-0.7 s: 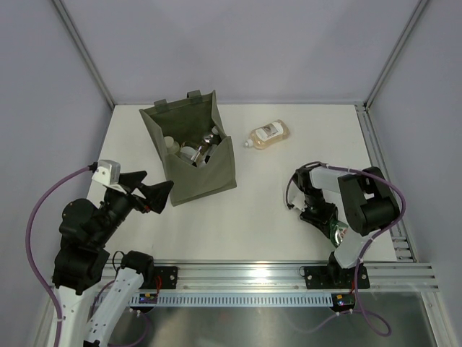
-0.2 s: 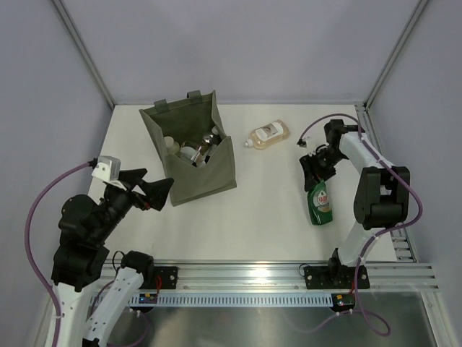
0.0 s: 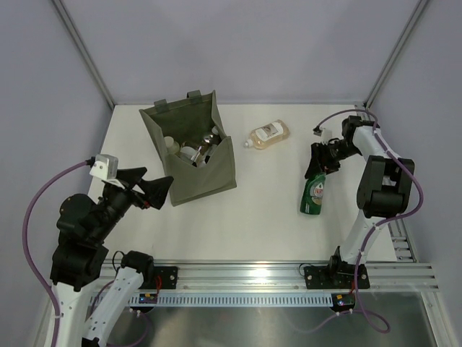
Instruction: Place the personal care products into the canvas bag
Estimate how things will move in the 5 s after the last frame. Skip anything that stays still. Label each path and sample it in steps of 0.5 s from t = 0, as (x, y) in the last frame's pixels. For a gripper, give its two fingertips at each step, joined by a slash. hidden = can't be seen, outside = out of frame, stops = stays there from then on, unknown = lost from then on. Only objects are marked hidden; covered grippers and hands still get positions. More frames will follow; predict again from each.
green bottle with red cap: (313, 192) (298, 167) (291, 153) (290, 148) (262, 127) (215, 109) (204, 129) (201, 149) (197, 155) stops
robot's left gripper: (147, 168)/(172, 176) (148, 164)/(172, 171) (152, 161)/(175, 166) (168, 159)/(189, 163) (182, 158)/(206, 167) (163, 162)/(187, 168) (146, 175)/(170, 176) (154, 176)/(180, 178) (148, 183)/(173, 186) (150, 184)/(176, 187) (153, 182)/(179, 185)
robot's right gripper: (306, 177)/(314, 177) (299, 148)/(304, 154) (298, 133)/(299, 142) (299, 127)/(298, 136) (289, 111)/(286, 122) (220, 74)/(219, 83) (191, 96)/(198, 97) (204, 91)/(216, 77) (279, 146)/(282, 126) (275, 143)/(268, 123) (270, 145)/(263, 128)

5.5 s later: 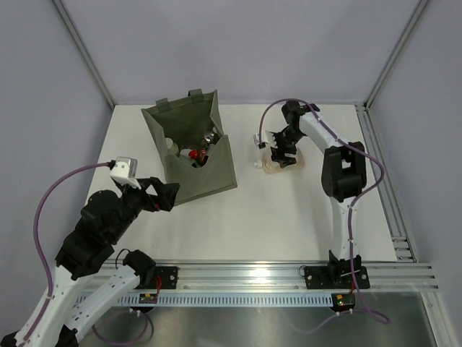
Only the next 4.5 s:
amber bottle with white cap: (281, 161) (283, 165) (285, 164) (278, 164) (260, 131) (200, 119) hidden hidden hidden hidden
robot's left gripper: (152, 179)/(178, 183) (148, 181)/(174, 185) (145, 186)/(169, 189) (145, 186)/(170, 189) (144, 186)/(169, 189) (139, 187)/(164, 188) (134, 191)/(158, 189) (137, 191)/(163, 188) (131, 198)/(157, 194) (134, 201)/(159, 197)
robot's right gripper: (281, 168)/(277, 152) (280, 176)/(281, 158) (283, 173)/(284, 155) (275, 171)/(281, 158) (258, 139)/(268, 136) (192, 113)/(198, 99) (188, 143)/(198, 126) (220, 114)/(239, 97) (290, 125)/(318, 119) (301, 138)/(329, 133)

